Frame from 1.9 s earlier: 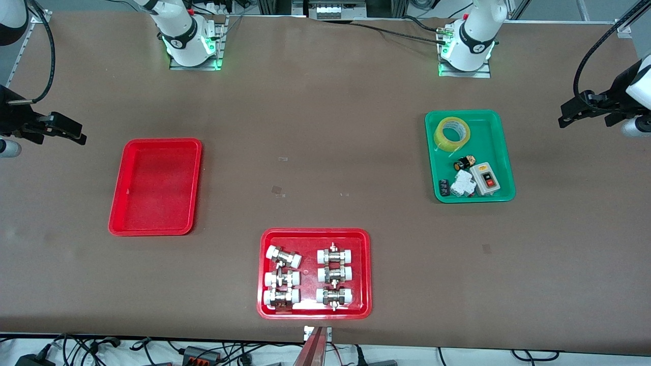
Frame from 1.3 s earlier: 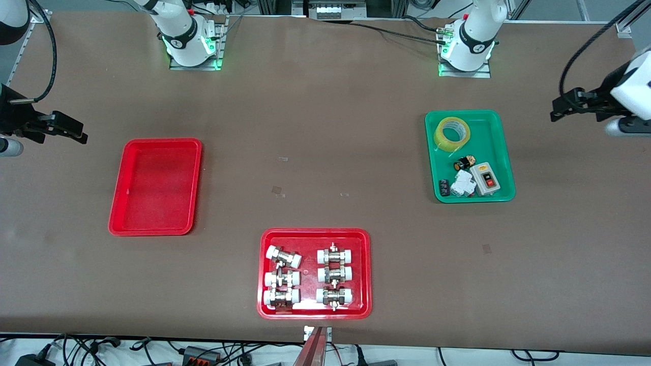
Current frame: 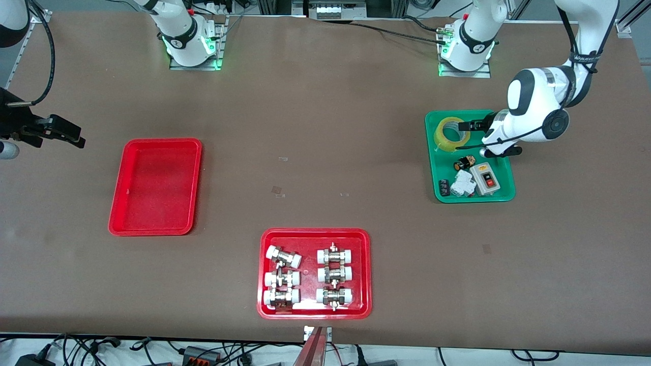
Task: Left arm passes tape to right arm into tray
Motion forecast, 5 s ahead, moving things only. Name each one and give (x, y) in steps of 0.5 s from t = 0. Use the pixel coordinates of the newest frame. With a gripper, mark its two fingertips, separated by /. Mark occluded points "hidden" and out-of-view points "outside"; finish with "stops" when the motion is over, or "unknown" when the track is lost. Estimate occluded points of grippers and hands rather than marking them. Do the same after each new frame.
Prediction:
yellow tape roll: (452, 134) (452, 134) (452, 131) (454, 132) (406, 97) (362, 69) (332, 66) (326, 70) stops
robot's left gripper: (460, 126)/(484, 124) (459, 128)/(475, 126) (462, 127)/(467, 127) (466, 130)/(471, 129) (439, 113)/(445, 114) (372, 62)/(379, 65) (348, 67)/(354, 69) (341, 68)/(348, 69) stops
robot's right gripper: (42, 145)/(82, 145) (44, 145)/(83, 146) (44, 146)/(83, 146) (46, 147)/(85, 147) (47, 146)/(85, 146) (88, 155)/(123, 152) (175, 149)/(201, 139) (235, 123)/(262, 112) (279, 99)/(307, 90) (296, 87)/(325, 79) (299, 83)/(329, 74)

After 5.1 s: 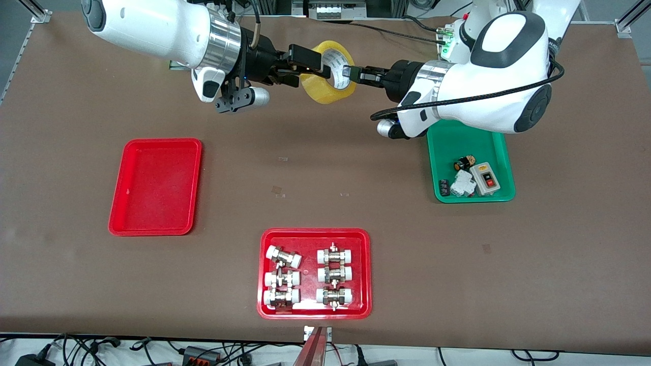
yellow tape roll: (329, 72) (329, 72) (329, 72) (294, 101) (244, 143) (196, 182) (179, 182) (161, 183) (158, 187) (155, 191) (154, 195)
robot's left gripper: (343, 71)/(350, 71) (344, 71)/(350, 71) (344, 71)/(350, 71) (347, 73)/(366, 76) (402, 98)/(434, 102) (469, 124)/(503, 134) (529, 115)/(569, 130) (549, 120)/(594, 132) (536, 106)/(580, 110) (553, 111)/(595, 113) (556, 106)/(600, 107)
robot's right gripper: (299, 82)/(329, 74) (300, 81)/(328, 73) (308, 80)/(326, 74) (308, 83)/(325, 78) (280, 117)/(295, 115) (170, 187)/(177, 189) (137, 187)/(141, 188) (147, 186)/(150, 186) (145, 189)/(150, 189) (134, 194)/(148, 190) (99, 199)/(126, 193)

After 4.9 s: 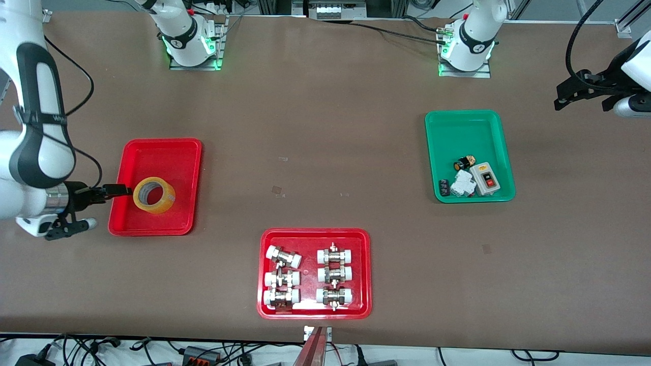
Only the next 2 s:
robot's left gripper: (556, 106)/(601, 107) (556, 106)/(600, 107) (555, 106)/(599, 107) (559, 106)/(604, 108) (570, 107)/(615, 110)
robot's right gripper: (105, 200)/(130, 192) (60, 185)/(95, 182) (39, 171)/(79, 170) (32, 175)/(73, 176) (43, 160)/(82, 160)

